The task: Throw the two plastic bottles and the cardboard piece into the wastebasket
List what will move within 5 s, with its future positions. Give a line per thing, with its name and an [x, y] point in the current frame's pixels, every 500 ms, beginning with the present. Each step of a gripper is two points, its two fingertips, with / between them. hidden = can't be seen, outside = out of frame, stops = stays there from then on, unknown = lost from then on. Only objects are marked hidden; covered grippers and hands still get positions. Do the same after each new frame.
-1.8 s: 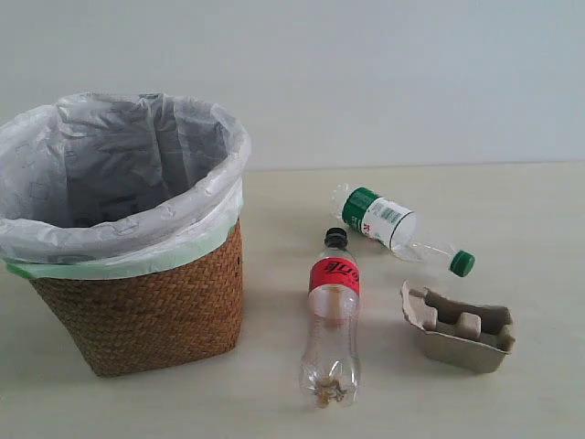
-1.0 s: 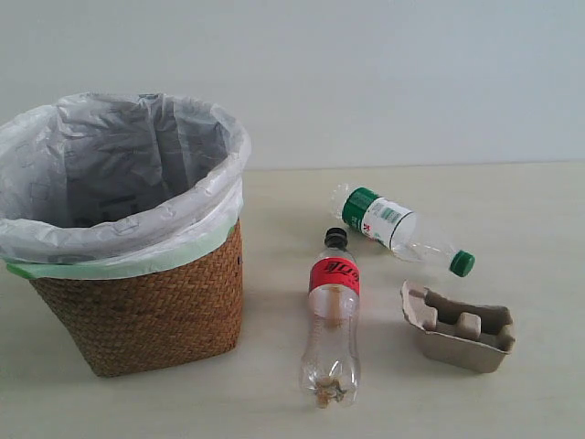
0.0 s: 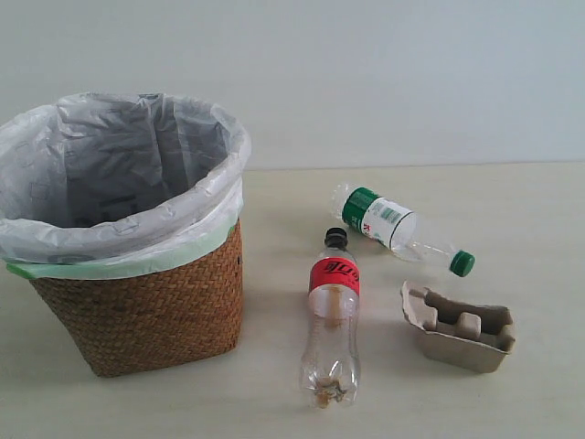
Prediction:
green-label clear plastic bottle: [400, 229] [400, 229] [400, 229] [400, 229] [400, 229] [401, 228] [401, 227] [404, 218] [449, 140] [507, 100] [462, 90]
robot's right gripper: outside [539, 80]/outside [465, 153]/[531, 129] [394, 174]/[446, 143] [383, 229]/[417, 191] [373, 235]/[405, 196] [380, 243]/[402, 213] [383, 236]/[403, 208] [409, 147]/[442, 120] [506, 108]/[553, 76] [478, 111]/[526, 79]

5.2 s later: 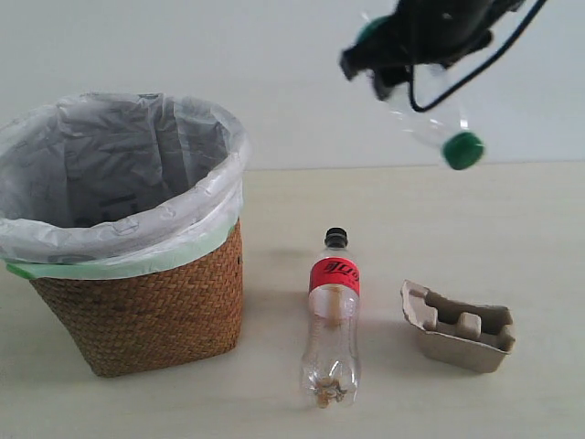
green-label clear plastic bottle: [414, 86] [129, 155] [149, 224] stops
red-label cola bottle: [333, 320] [333, 320] [333, 320] [333, 320] [333, 320] [333, 320] [337, 320] [346, 318] [328, 258] [291, 160] [254, 62]
robot's right gripper: [381, 91]/[429, 69] outside [171, 58]/[265, 61] [336, 197]/[424, 176] [314, 251]/[395, 240] [297, 266]/[376, 257] [298, 289]/[374, 279] [316, 296]/[354, 290] [317, 269]/[356, 261] [397, 62]/[447, 42] [410, 57]/[462, 38]

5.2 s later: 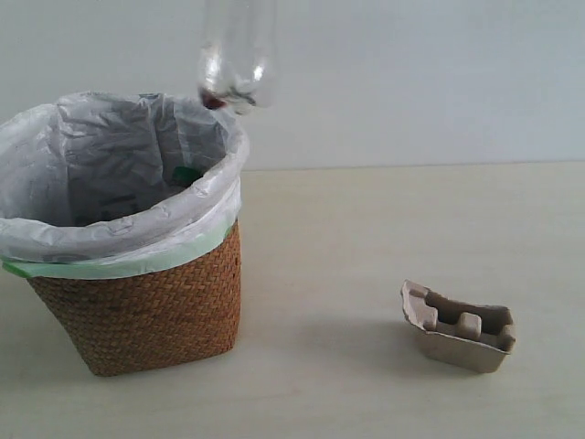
red-label cola bottle: [239, 23] [179, 114] [131, 187] stops
brown cardboard tray piece: [459, 329] [459, 329] [459, 329] [459, 329] [459, 329] [459, 329] [460, 316] [453, 310] [474, 215] [498, 110] [436, 54]
robot's right gripper: outside outside/[259, 5] [286, 71]/[369, 63] [347, 190]/[418, 158] [410, 286]/[455, 228] [468, 364]/[493, 293] [470, 379]/[488, 308] [450, 347]/[462, 309] [478, 299]/[493, 261] [488, 117]/[527, 80] [447, 124]/[492, 97]

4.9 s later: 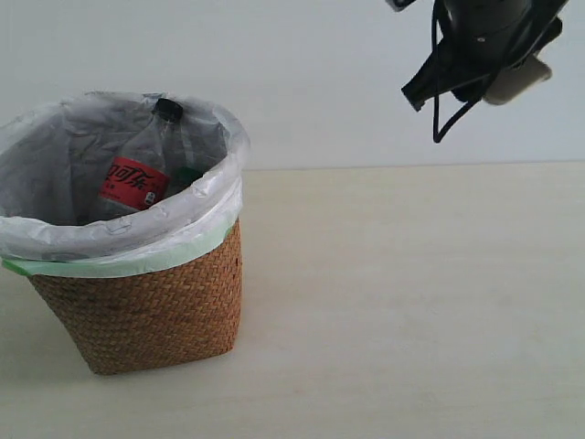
brown cardboard tray piece: [497, 66] [189, 5] hidden hidden hidden hidden hidden hidden hidden hidden hidden
robot's right gripper: [474, 94]/[519, 61] outside outside/[213, 12] [326, 3]/[326, 3] outside outside outside outside outside outside outside

